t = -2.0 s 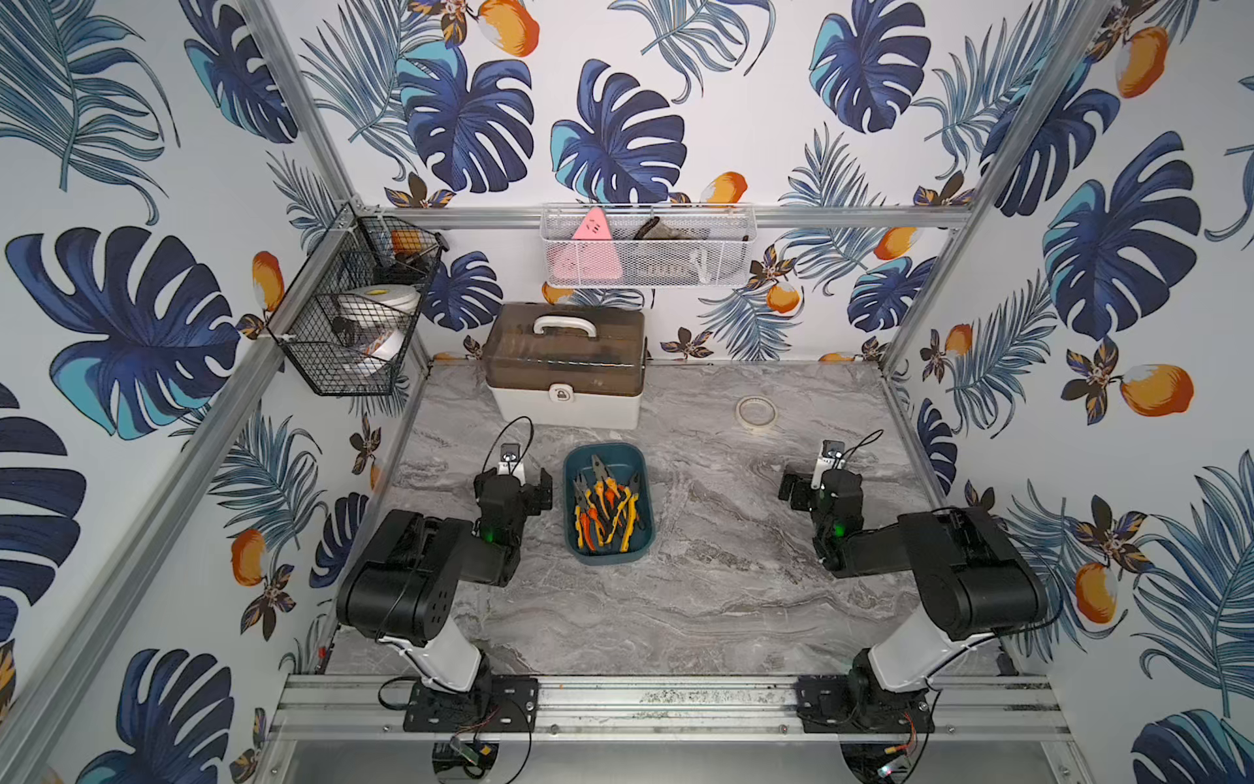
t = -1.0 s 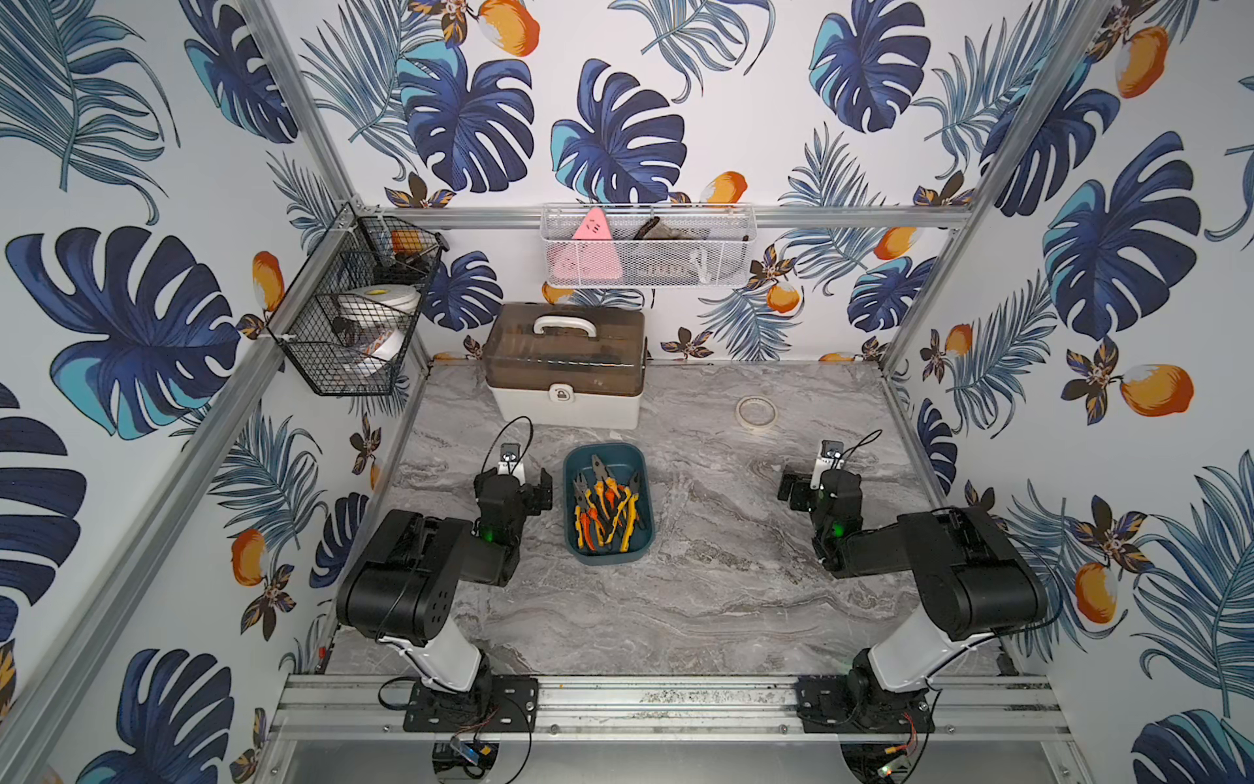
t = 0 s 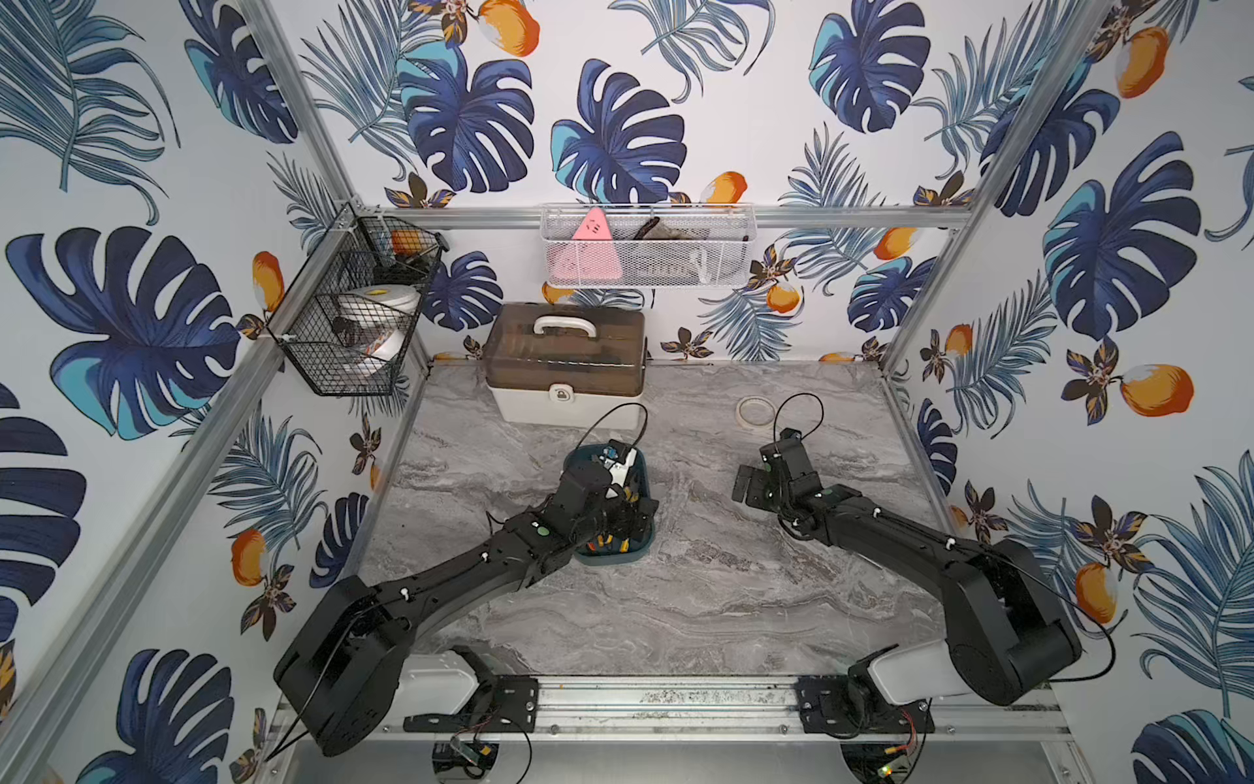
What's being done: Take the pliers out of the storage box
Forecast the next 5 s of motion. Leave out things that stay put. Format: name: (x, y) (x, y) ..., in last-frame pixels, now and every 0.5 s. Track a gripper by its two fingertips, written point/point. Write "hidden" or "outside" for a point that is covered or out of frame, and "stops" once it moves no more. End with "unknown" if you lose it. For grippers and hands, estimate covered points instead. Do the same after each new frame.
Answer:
robot's left gripper: (614, 486)/(657, 504) (603, 486)/(647, 504) (574, 496)/(621, 499) (619, 505)/(641, 510) (607, 506)/(628, 512) (613, 510)/(627, 514) (615, 516)/(616, 516) (585, 511)/(591, 511) (607, 514)/(612, 515) (615, 513)/(620, 514) (618, 513)/(623, 514)
robot's right gripper: (740, 479)/(785, 488) (753, 470)/(797, 486) (755, 470)/(798, 486) (750, 469)/(793, 484) (750, 469)/(793, 483) (751, 468)/(794, 482) (752, 466)/(795, 481) (751, 467)/(794, 481) (722, 473)/(759, 483) (647, 500)/(676, 506) (630, 498)/(654, 505)

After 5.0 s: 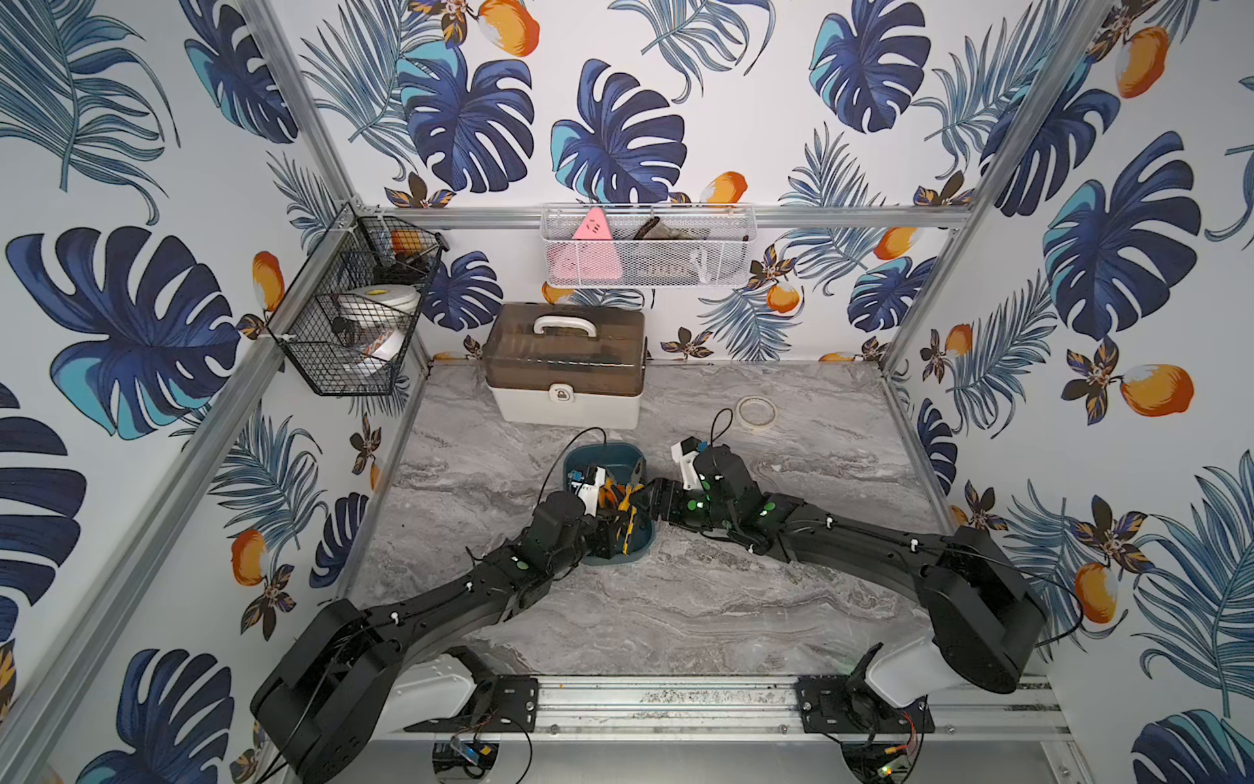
yellow and black long-nose pliers: (631, 502) (631, 507) (628, 508) (663, 483) (679, 486) stops
robot's left gripper: (618, 513)/(623, 514) (620, 514)/(624, 515) (619, 513)/(624, 514) (591, 494)/(633, 496) (570, 503)/(616, 500) (570, 503)/(615, 500) (576, 506)/(619, 504) (578, 505)/(620, 503) (576, 503)/(616, 500) (583, 530)/(613, 518) (594, 533)/(614, 525)
robot's right gripper: (631, 498)/(655, 505) (623, 502)/(641, 506) (622, 499)/(627, 501) (643, 480)/(648, 481) (690, 475)/(695, 477) (668, 484)/(672, 486) (668, 483)/(680, 488) (680, 487)/(694, 493) (684, 509)/(704, 508) (696, 493)/(717, 493) (694, 493)/(715, 494)

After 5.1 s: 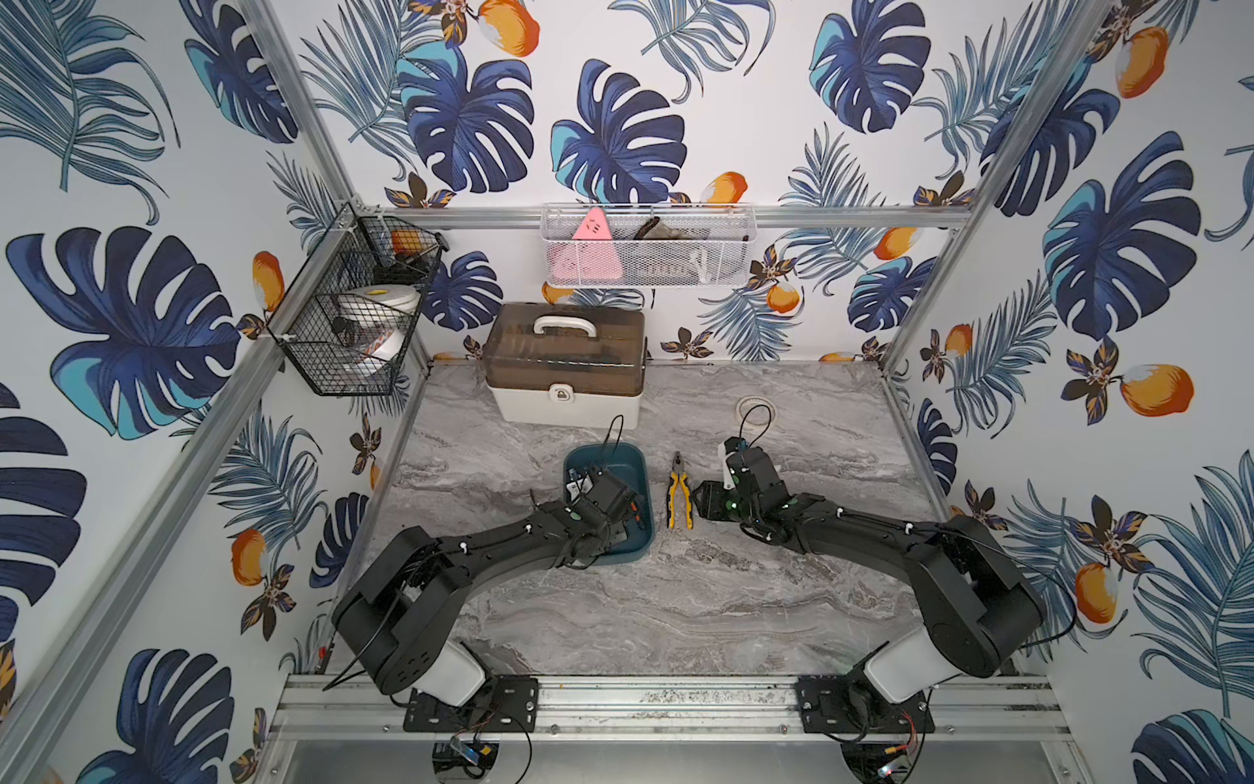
orange-red and black pliers: hidden hidden (627, 504) (634, 502) (642, 501) (644, 503) (645, 502) (647, 498) (709, 480) stops
robot's left gripper: (593, 532)/(613, 524) (599, 529)/(601, 528) (621, 501)/(625, 501) (635, 524)/(639, 525) (641, 523)/(645, 525) (642, 525)/(646, 527) (632, 524)/(642, 527) (576, 503)/(623, 508) (572, 509)/(620, 508) (583, 509)/(631, 511) (588, 511)/(635, 514)
robot's right gripper: (694, 494)/(714, 495) (694, 493)/(715, 494) (696, 492)/(717, 492) (678, 497)/(697, 498) (633, 505)/(650, 507) (624, 504)/(636, 506) (623, 506)/(628, 506) (634, 497)/(640, 498) (704, 472)/(712, 472) (704, 484)/(712, 484) (702, 484)/(709, 486)

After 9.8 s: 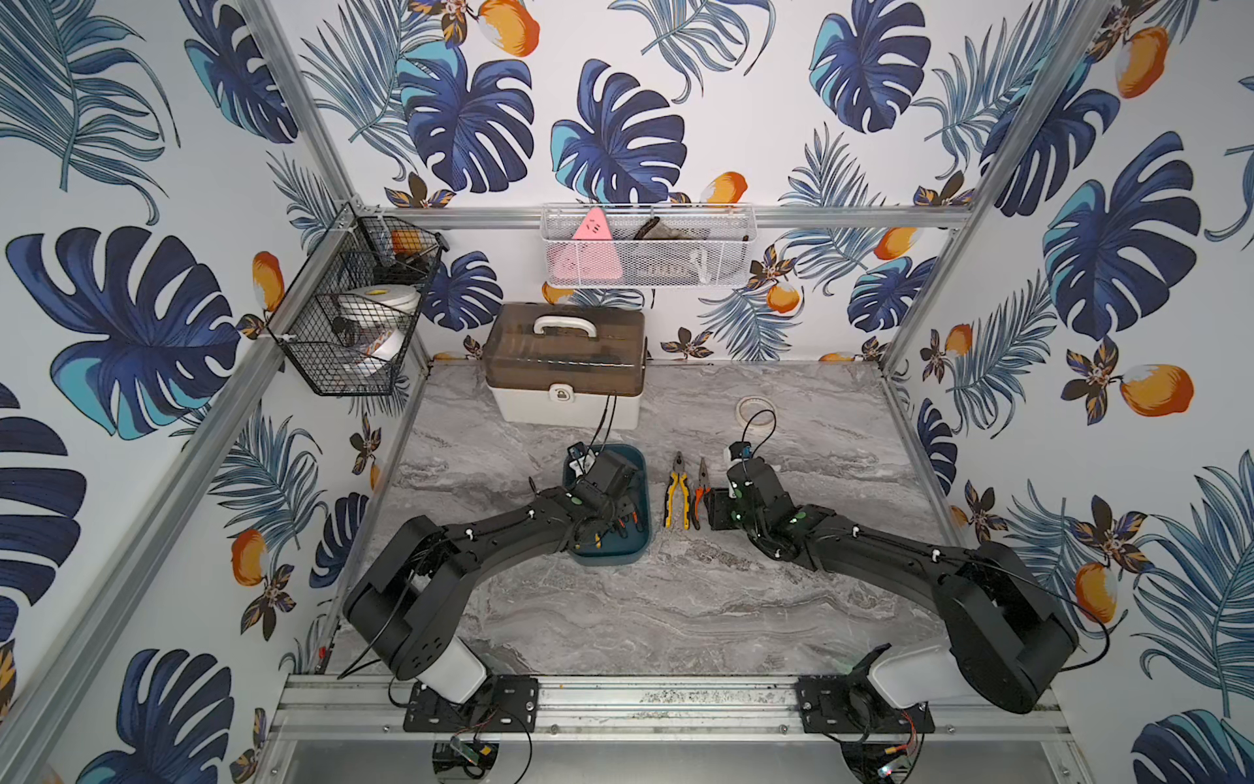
robot's left gripper: (602, 502)/(622, 493) (609, 504)/(623, 497) (613, 503)/(623, 499) (614, 505)/(625, 501) (611, 499)/(613, 499) (606, 498)/(634, 491) (606, 514)/(624, 508) (608, 504)/(610, 504) (618, 492)/(625, 491) (646, 511)/(653, 512) (663, 515)/(669, 517)
robot's right gripper: (706, 497)/(726, 496) (704, 499)/(723, 497) (702, 499)/(722, 497) (701, 499)/(721, 497) (701, 499)/(721, 497) (699, 501)/(719, 499) (699, 500)/(719, 498) (699, 500)/(719, 498) (699, 499)/(719, 497) (683, 486)/(698, 490) (659, 490)/(669, 500)

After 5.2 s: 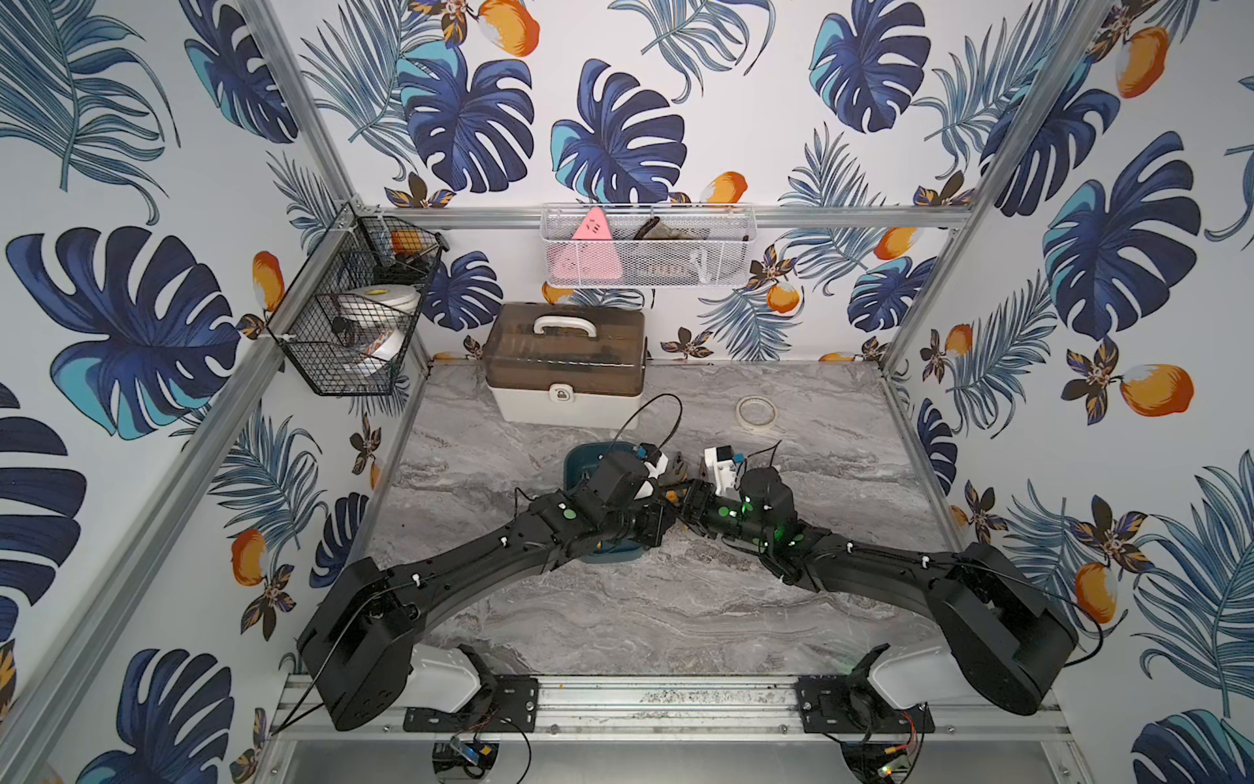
amber and grey pliers: (670, 490) (676, 483) (687, 471) (714, 473) (725, 482) (736, 490) (735, 490) (738, 492) stops
robot's left gripper: (667, 516)/(673, 518) (676, 518)/(682, 520) (663, 510)/(694, 517) (622, 485)/(663, 481) (598, 503)/(634, 497) (606, 499)/(643, 495) (608, 500)/(645, 496) stops
robot's right gripper: (656, 490)/(665, 499) (661, 489)/(666, 494) (669, 481)/(673, 485) (727, 470)/(735, 472) (745, 481)/(754, 482) (736, 488)/(743, 491) (729, 480)/(735, 484) (728, 476)/(745, 483) (730, 471)/(752, 479) (728, 480)/(752, 485) (728, 484)/(749, 489)

